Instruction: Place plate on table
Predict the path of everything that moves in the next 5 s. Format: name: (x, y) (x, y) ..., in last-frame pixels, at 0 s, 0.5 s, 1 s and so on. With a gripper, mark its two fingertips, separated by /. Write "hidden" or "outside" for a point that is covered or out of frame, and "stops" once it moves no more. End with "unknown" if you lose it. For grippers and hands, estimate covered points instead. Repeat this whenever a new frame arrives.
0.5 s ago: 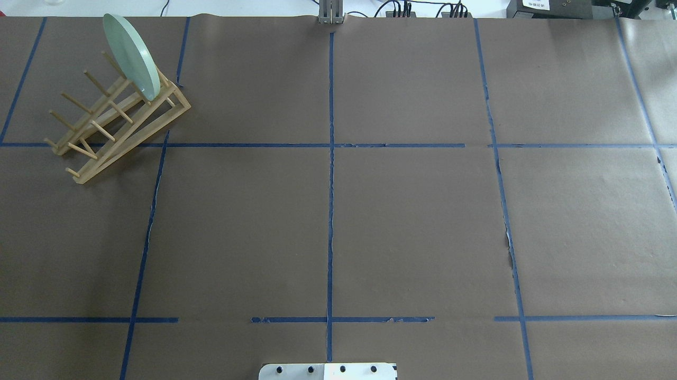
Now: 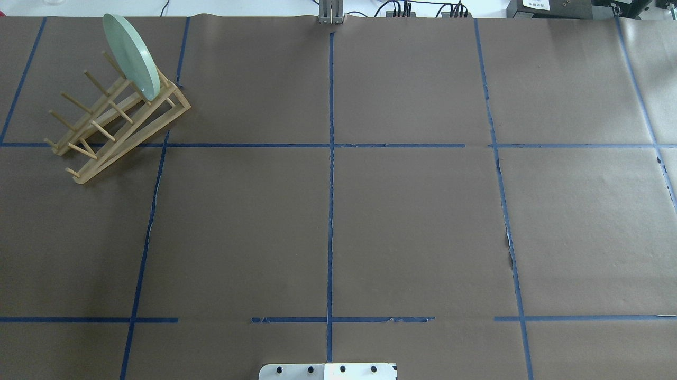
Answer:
pale green plate: (131, 57) (131, 57) (131, 57) (131, 57) (131, 57) (131, 57) (131, 57) (130, 54) (123, 27) (138, 1) (177, 25)
robot's left gripper: outside outside outside outside/(10, 3) (49, 10)/outside (102, 32)/outside (120, 37)/(124, 8) (124, 26)/(125, 17) outside outside outside

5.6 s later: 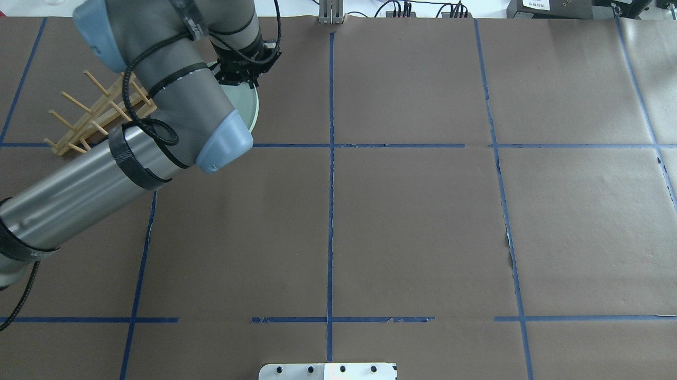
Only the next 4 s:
pale green plate: (220, 99) (223, 182) (228, 208) stops
robot's left gripper: (250, 83)/(251, 83) (259, 174)/(260, 174) (267, 201)/(268, 201) (248, 185)/(274, 184) (169, 115)/(213, 120) outside/(2, 94) outside outside outside

